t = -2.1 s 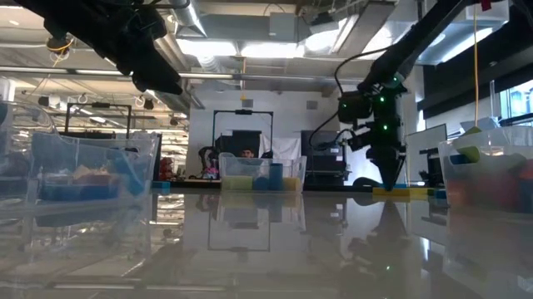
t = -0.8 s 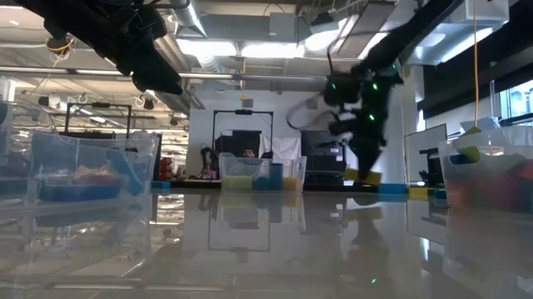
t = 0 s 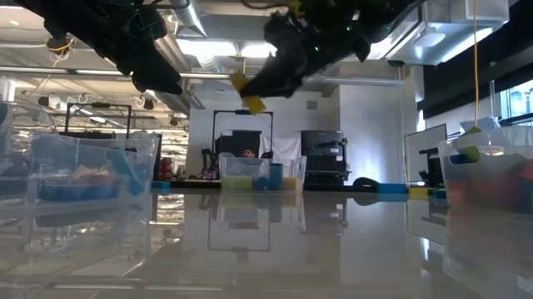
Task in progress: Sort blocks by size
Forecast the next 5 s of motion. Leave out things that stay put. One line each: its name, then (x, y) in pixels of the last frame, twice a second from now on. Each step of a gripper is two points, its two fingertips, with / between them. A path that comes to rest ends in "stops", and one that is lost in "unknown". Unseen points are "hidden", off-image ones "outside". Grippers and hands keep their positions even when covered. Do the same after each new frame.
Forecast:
yellow rectangular block: (247, 92) (199, 72) (120, 120) (40, 168) (8, 188) stops
flat green block: (439, 192) (439, 192) (439, 192) (439, 192) (439, 192) (439, 192) (439, 192) (439, 192) (439, 192) (434, 192) (423, 193)
robot's right gripper: (242, 95)/(243, 97) (192, 72)/(194, 76) (130, 71)/(133, 75) (118, 74)/(125, 84) (173, 74)/(179, 84) (281, 77)/(287, 78) (360, 90)/(367, 89) (405, 144)/(414, 139) (428, 175)/(434, 171) (435, 188)/(436, 187) (416, 191)/(417, 190)

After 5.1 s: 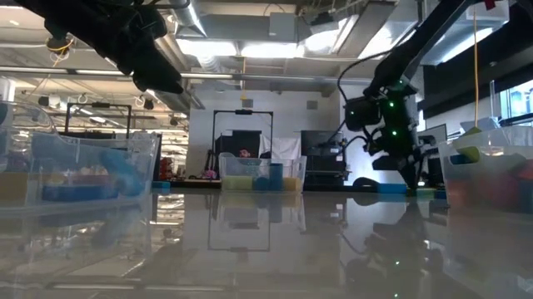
flat green block: (421, 193) (366, 193) (363, 193) (363, 193) (363, 193) (358, 191) (344, 186) (331, 180) (270, 134) (225, 80) (177, 66)
robot's right gripper: (411, 191)/(412, 190) (360, 187)/(361, 187) (337, 165)/(338, 165) (350, 159)/(351, 159) (363, 180)/(358, 174) (366, 197)/(357, 191) (364, 198)/(360, 195) (340, 190)/(338, 188) (257, 129)/(258, 132) (218, 55)/(220, 62) (170, 52)/(174, 61)

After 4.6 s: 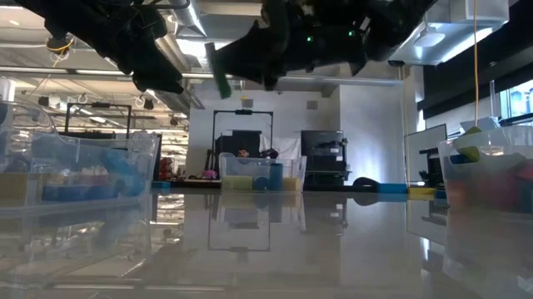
flat green block: (217, 70) (167, 65) (149, 107) (131, 148) (117, 182) stops
robot's left gripper: (183, 89)/(180, 78) (182, 90)/(180, 79) (181, 91)/(179, 80) (181, 91)/(179, 80) (180, 93)/(177, 82) (176, 99)/(176, 88) (163, 114)/(171, 108) (145, 142)/(156, 140) (141, 152)/(155, 151) (137, 179)/(151, 182) (146, 181)/(160, 182)
robot's right gripper: (211, 56)/(213, 63) (160, 52)/(165, 61) (119, 64)/(126, 72) (109, 91)/(117, 98) (114, 98)/(131, 110) (182, 55)/(191, 67) (228, 94)/(230, 105) (268, 87)/(266, 101) (286, 94)/(282, 106) stops

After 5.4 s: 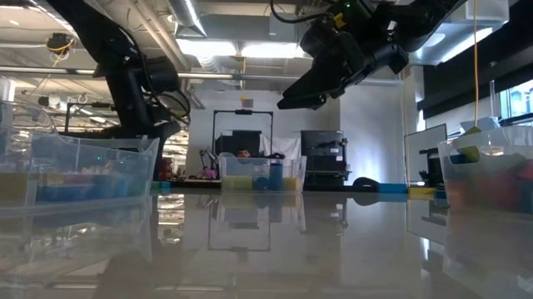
flat green block: (140, 187) (140, 187) (142, 167) (146, 142) (134, 118) (77, 122) (76, 177) (70, 178) (65, 178) stops
robot's left gripper: (145, 166)/(160, 167) (135, 187)/(150, 189) (142, 186)/(148, 186) (152, 152)/(158, 152) (148, 119)/(151, 113) (86, 118)/(84, 109) (98, 124)/(98, 108) (145, 127)/(151, 121) (148, 125)/(162, 124) (144, 146)/(158, 148) (143, 165)/(157, 168)

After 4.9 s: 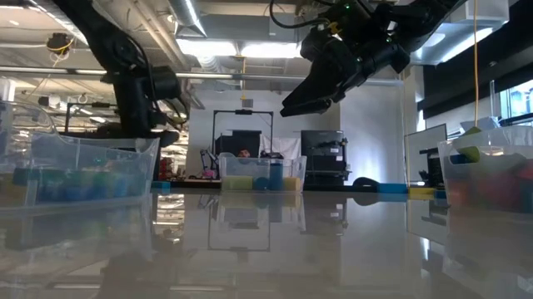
flat blue block: (157, 185) (157, 185) (159, 186) (146, 187) (143, 188) (142, 185) (141, 183) (140, 163) (119, 119) (71, 103) (87, 125)
robot's left gripper: (138, 165)/(152, 168) (154, 177)/(167, 179) (160, 179)/(172, 181) (156, 176)/(164, 178) (162, 162)/(154, 166) (158, 177)/(145, 180) (149, 190)/(142, 191) (147, 164)/(141, 165) (126, 123)/(122, 121) (85, 112)/(75, 106) (94, 130)/(82, 123)
robot's right gripper: (283, 105)/(282, 114) (283, 105)/(282, 114) (283, 106)/(282, 115) (285, 110)/(285, 118) (287, 112)/(286, 121) (288, 113)/(287, 121) (287, 113)/(287, 121) (287, 113)/(287, 121) (287, 113)/(287, 121) (289, 115)/(288, 123) (284, 109)/(284, 118)

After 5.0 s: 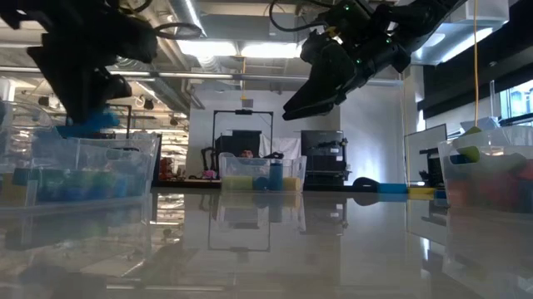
flat blue block: (87, 125) (104, 177) stops
robot's left gripper: (94, 130)/(82, 123) (119, 134)/(115, 124) (168, 111)/(177, 113) (150, 139)/(158, 143) (143, 169)/(143, 169) (134, 178)/(134, 178) (139, 182)/(139, 182) (150, 180)/(150, 180) (155, 149)/(155, 149) (151, 149)/(164, 152) (144, 171)/(158, 174)
robot's right gripper: (284, 109)/(284, 118) (282, 105)/(281, 114) (279, 108)/(281, 115) (280, 109)/(281, 116) (282, 112)/(283, 119) (282, 112)/(283, 119) (282, 112)/(283, 119) (282, 112)/(283, 119) (287, 119)/(288, 126) stops

